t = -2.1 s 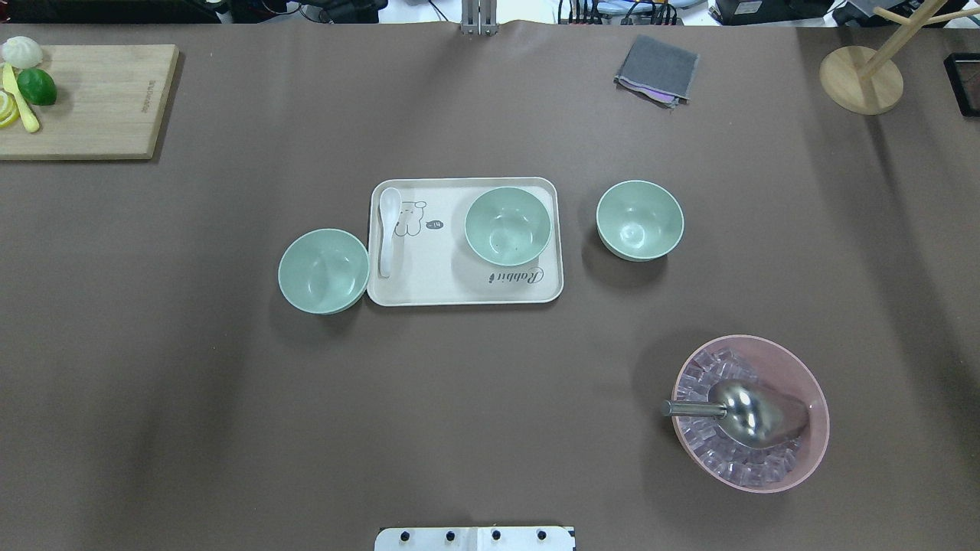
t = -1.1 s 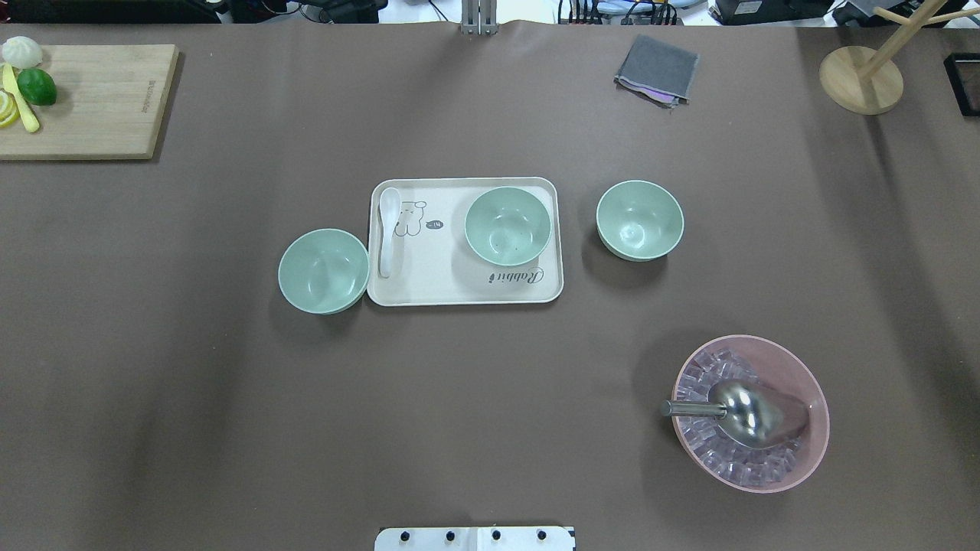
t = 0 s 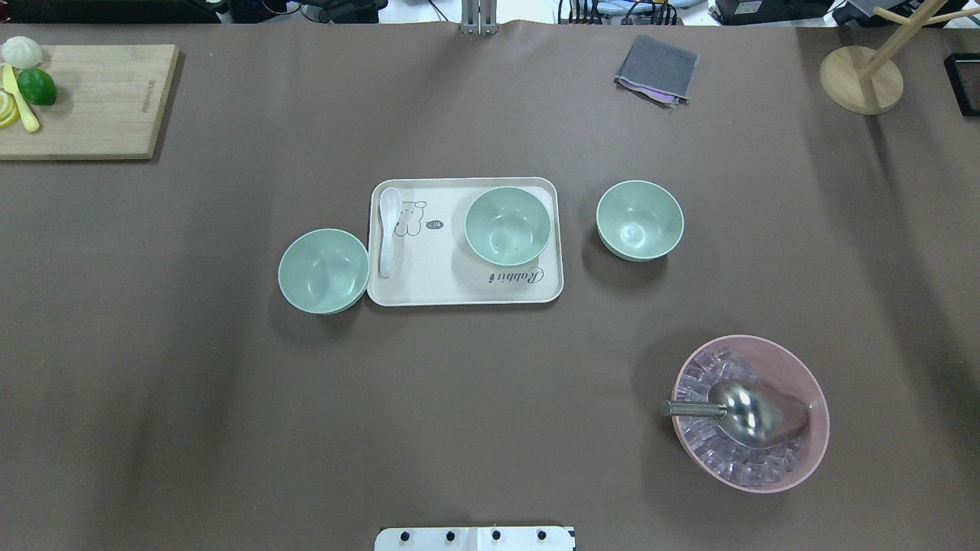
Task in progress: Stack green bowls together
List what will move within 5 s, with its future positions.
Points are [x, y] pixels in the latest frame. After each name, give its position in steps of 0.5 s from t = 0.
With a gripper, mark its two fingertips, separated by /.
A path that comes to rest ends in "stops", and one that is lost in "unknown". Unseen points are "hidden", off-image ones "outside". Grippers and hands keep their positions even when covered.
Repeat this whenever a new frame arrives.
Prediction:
green bowl: [323, 271] [323, 271] [323, 271] [323, 271] [323, 271] [323, 271] [323, 271] [322, 269] [321, 268] [336, 248] [363, 214]
robot's left gripper: outside outside outside outside outside outside/[41, 144] [193, 201]/[244, 207] [262, 253]/[309, 260] [289, 266]/[296, 267] [258, 234]/[260, 234] [305, 191]/[307, 191]
robot's right gripper: outside outside outside outside outside outside [938, 147]/outside [889, 147]/[951, 152] [877, 149]/[939, 154] [836, 153]/[896, 155] [724, 192]/[781, 187]

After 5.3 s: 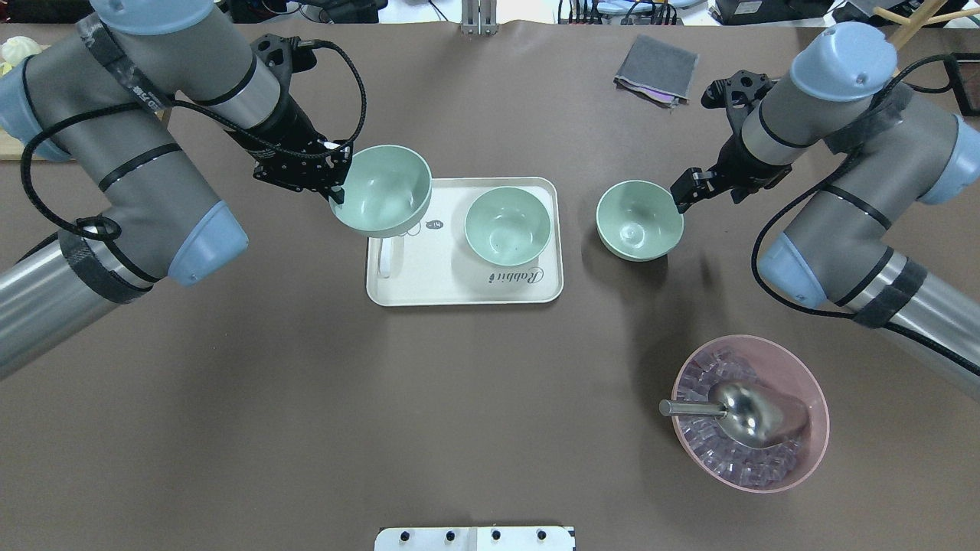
green bowl: [381, 191] [386, 190] [398, 192] [427, 199] [470, 199] [500, 204] [506, 215] stops
green bowl: [640, 220] [640, 220] [646, 209] [664, 174] [677, 152] [679, 144] [676, 142] [666, 140] [631, 136] [568, 162] [529, 189]
robot's left gripper: [337, 198]/[339, 198] [344, 198]/[346, 198] [345, 198]/[348, 197] [372, 209]/[374, 208] [428, 207]/[430, 206] [459, 213]/[461, 213] [465, 221]/[467, 220] [455, 223]/[488, 218] [421, 193]/[477, 181] [292, 157]/[350, 144] [231, 144]/[289, 130]
robot's right gripper: [682, 206]/[733, 197] [659, 214]/[702, 207] [667, 223]/[674, 222] [694, 179]/[697, 179] [715, 154]/[718, 154] [713, 149]/[716, 149] [711, 147]/[713, 147] [709, 146]/[712, 146] [688, 139]/[690, 139] [603, 170]/[606, 170] [566, 194]/[569, 194]

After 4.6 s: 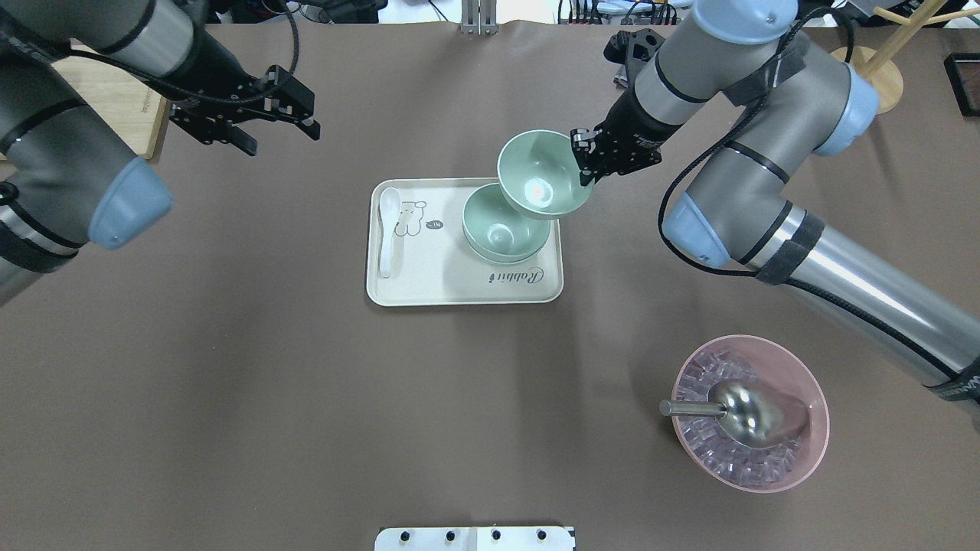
green bowl: [545, 175] [523, 195] [517, 204] [511, 212] stops
robot's left gripper: [260, 149]/[318, 135] [230, 145]/[288, 130] [228, 145]/[286, 131] [227, 146]/[285, 132] [227, 146]/[284, 132] [215, 138]/[274, 124] [71, 100]/[135, 101] outside/[1, 119] outside outside outside
robot's right gripper: [585, 180]/[588, 180] [563, 199]/[566, 199] [559, 206]/[562, 206] [545, 203]/[566, 205] [525, 186]/[578, 192] [528, 168]/[584, 179] [625, 132]/[683, 143] [799, 123]/[859, 118] [976, 149]/outside outside outside

